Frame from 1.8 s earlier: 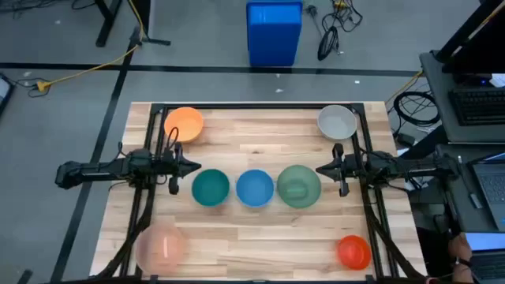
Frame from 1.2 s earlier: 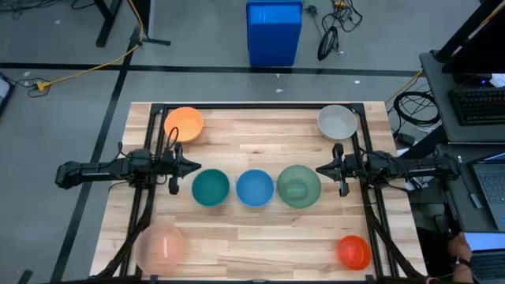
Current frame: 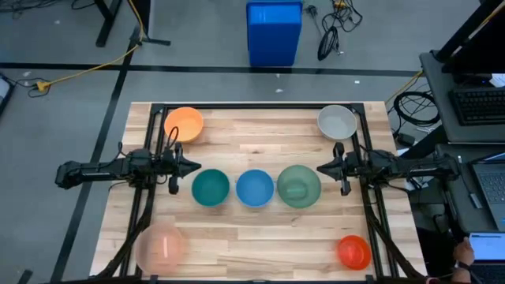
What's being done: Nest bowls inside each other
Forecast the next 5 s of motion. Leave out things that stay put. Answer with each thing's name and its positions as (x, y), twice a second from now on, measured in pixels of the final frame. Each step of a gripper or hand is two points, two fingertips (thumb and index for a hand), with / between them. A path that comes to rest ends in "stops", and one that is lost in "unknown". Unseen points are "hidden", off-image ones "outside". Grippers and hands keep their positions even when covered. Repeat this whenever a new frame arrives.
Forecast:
human hand: (461, 243)/(466, 237) (462, 242)/(468, 237) (462, 243)/(469, 237) (462, 244)/(469, 237) (461, 245)/(471, 240) (464, 258)/(472, 252) (469, 274)/(473, 266) stops
robot's left gripper: (201, 168)/(201, 168) (201, 168)/(201, 168) (201, 168)/(201, 168) (201, 167)/(201, 167) (186, 150)/(186, 150) (190, 140)/(190, 140) (199, 141)/(199, 141) (206, 162)/(206, 162) (195, 206)/(195, 206) (177, 234)/(176, 238) (174, 226)/(172, 238)
robot's right gripper: (317, 168)/(317, 168) (328, 149)/(328, 149) (333, 130)/(333, 130) (322, 124)/(322, 124) (317, 125)/(317, 125) (317, 124)/(317, 124) (310, 130)/(310, 130) (300, 142)/(300, 142) (292, 155)/(292, 155) (292, 161)/(292, 161) (292, 165)/(292, 165)

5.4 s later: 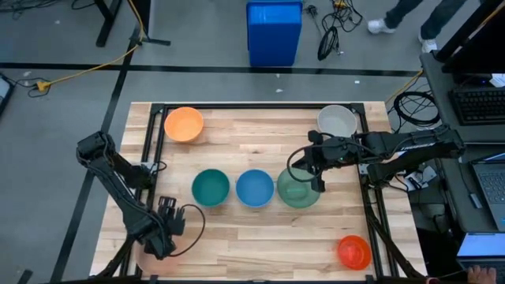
translucent pink bowl: (160, 248) (160, 250) (161, 253) (163, 256) (168, 256) (189, 246) (231, 210) (269, 191) (290, 186) (295, 185) (294, 182)
robot's left gripper: (171, 219)/(168, 230) (171, 224)/(169, 230) (171, 229)/(171, 229) (170, 232)/(170, 232) (171, 232)/(171, 232) (193, 215)/(193, 215) (230, 182)/(230, 182) (270, 165)/(270, 165) (290, 161)/(290, 161) (293, 162)/(293, 162) (295, 159)/(295, 164)
robot's right gripper: (292, 166)/(292, 166) (292, 166)/(292, 166) (294, 172)/(294, 172) (296, 180)/(296, 180) (307, 191)/(307, 191) (310, 210)/(310, 210) (328, 234)/(328, 234) (339, 203)/(339, 203) (331, 187)/(331, 187) stops

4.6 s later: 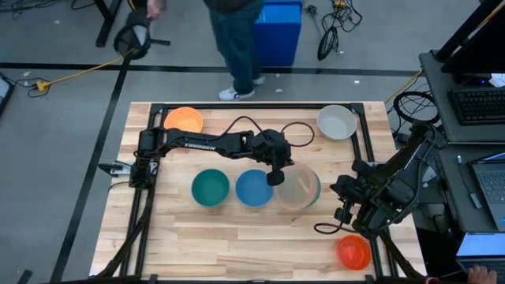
robot's left gripper: (293, 163)/(293, 163) (296, 158)/(296, 163) (285, 154)/(285, 160) (226, 139)/(228, 144) (222, 132)/(224, 138) (217, 138)/(219, 143) (211, 139)/(213, 143) (209, 130)/(211, 135) (203, 135)/(206, 139) (193, 132)/(200, 139) (191, 132)/(196, 138)
robot's right gripper: (331, 187)/(331, 187) (329, 187)/(329, 187) (320, 174)/(320, 174) (302, 159)/(302, 159) (297, 156)/(297, 156) (294, 159)/(294, 159) (297, 162)/(297, 162) (298, 161)/(298, 161) (295, 160)/(295, 160) (298, 159)/(298, 159) (314, 149)/(314, 149)

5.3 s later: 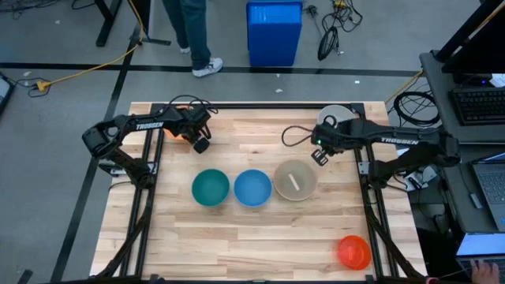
orange bowl: (182, 123) (190, 120) (214, 124) (237, 142) (265, 165) (289, 175) (295, 174) stops
grey bowl: (337, 122) (337, 122) (337, 122) (336, 116) (331, 110) (323, 116) (317, 120) (315, 120) (315, 121) (313, 129) (309, 144)
robot's left gripper: (194, 136)/(195, 137) (203, 136)/(203, 136) (222, 141)/(222, 141) (237, 166)/(237, 166) (255, 187)/(255, 187) (281, 199)/(281, 199) (283, 189)/(283, 189) (283, 189)/(283, 189) (287, 186)/(283, 192) (277, 172)/(273, 182) (233, 160)/(233, 171)
robot's right gripper: (327, 146)/(327, 145) (324, 139)/(330, 132) (324, 135)/(329, 129) (324, 132)/(324, 132) (325, 122)/(325, 122) (319, 141)/(319, 141) (314, 142)/(314, 142) (314, 142)/(314, 142) (314, 143)/(314, 143) (314, 151)/(314, 151) (300, 177)/(300, 177)

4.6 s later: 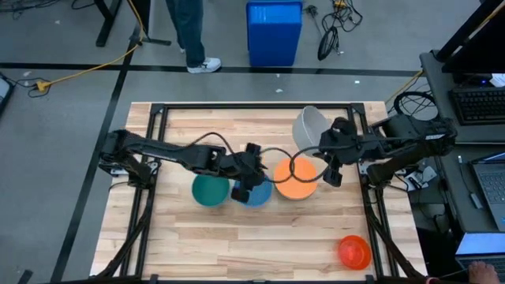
grey bowl: (312, 131) (308, 147) (303, 164) (301, 173) stops
robot's left gripper: (267, 169)/(264, 179) (229, 160)/(229, 171) (224, 166)/(225, 177) (224, 166)/(225, 177) (224, 169)/(224, 179) (222, 172)/(222, 183) (218, 178)/(218, 188) (212, 202)/(212, 212) (215, 205)/(216, 215) (215, 205)/(216, 215) (210, 200)/(211, 210)
robot's right gripper: (313, 155)/(313, 155) (297, 181)/(297, 181) (298, 189)/(298, 189) (297, 193)/(297, 193) (297, 195)/(298, 191) (290, 189)/(290, 188) (284, 192)/(284, 192) (269, 205)/(269, 204) (265, 209)/(263, 199) (262, 204)/(262, 201) (258, 201)/(258, 201)

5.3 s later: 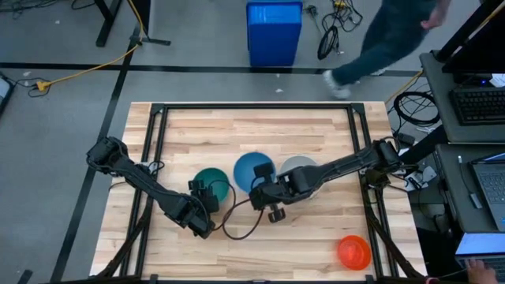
blue bowl: (254, 173) (280, 168) (301, 174) stops
dark teal bowl: (211, 186) (208, 184) (211, 181) (221, 178) (222, 178) (228, 181) (249, 173) (276, 167) (290, 169) (294, 172) (298, 174)
robot's left gripper: (209, 197)/(210, 206) (210, 201)/(210, 203) (215, 201)/(215, 201) (223, 200)/(223, 200) (223, 200)/(223, 200) (228, 203)/(228, 203) (246, 195)/(246, 195) (266, 186)/(266, 186) (282, 185)/(282, 185) (287, 188)/(287, 188) (289, 185)/(286, 190)
robot's right gripper: (258, 193)/(258, 193) (282, 191)/(282, 191) (296, 193)/(296, 193) (291, 188)/(291, 188) (289, 189)/(290, 187) (289, 190)/(292, 181) (315, 240)/(317, 231) (344, 262)/(347, 255) (345, 258)/(348, 251) (342, 257)/(345, 250) (339, 257)/(342, 250)

